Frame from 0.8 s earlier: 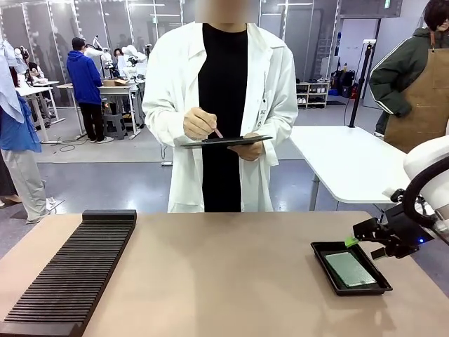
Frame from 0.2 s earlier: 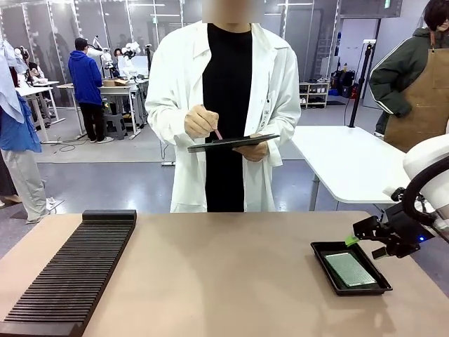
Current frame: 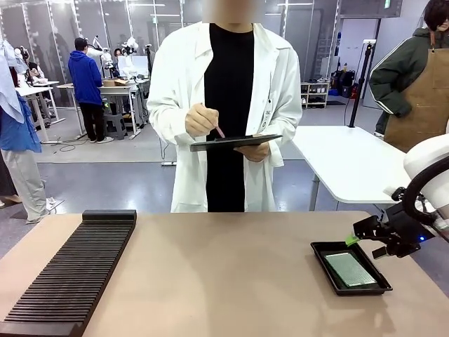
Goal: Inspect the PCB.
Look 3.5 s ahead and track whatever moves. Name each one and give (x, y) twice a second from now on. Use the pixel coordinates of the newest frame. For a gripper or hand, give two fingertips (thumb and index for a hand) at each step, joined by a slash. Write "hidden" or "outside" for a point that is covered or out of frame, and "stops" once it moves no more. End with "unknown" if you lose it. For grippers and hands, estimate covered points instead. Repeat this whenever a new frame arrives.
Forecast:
pink pen: (213, 122) (229, 120) (232, 121) (232, 123) (214, 124) (181, 128) (169, 127) (176, 119)
black clipboard with paper: (236, 142) (237, 143) (246, 143) (258, 144) (242, 148) (239, 146) (242, 149) (237, 150)
hand on the left: (217, 114)/(216, 126) (231, 112)/(232, 124) (236, 116)/(236, 128) (236, 117)/(235, 129) (216, 117)/(217, 128) (185, 122)/(186, 128) (174, 122)/(177, 128) (183, 116)/(185, 122)
hand on the right: (253, 136)/(234, 148) (254, 138)/(237, 149) (264, 138)/(246, 149) (275, 139)/(255, 150) (259, 143)/(241, 152) (250, 141)/(235, 151) (248, 143)/(236, 153) (245, 144)/(233, 153)
robot's right gripper: (371, 257)/(346, 242) (371, 257)/(346, 242) (371, 228)/(346, 208) (439, 196)/(425, 155) outside (447, 239)/(445, 191) stops

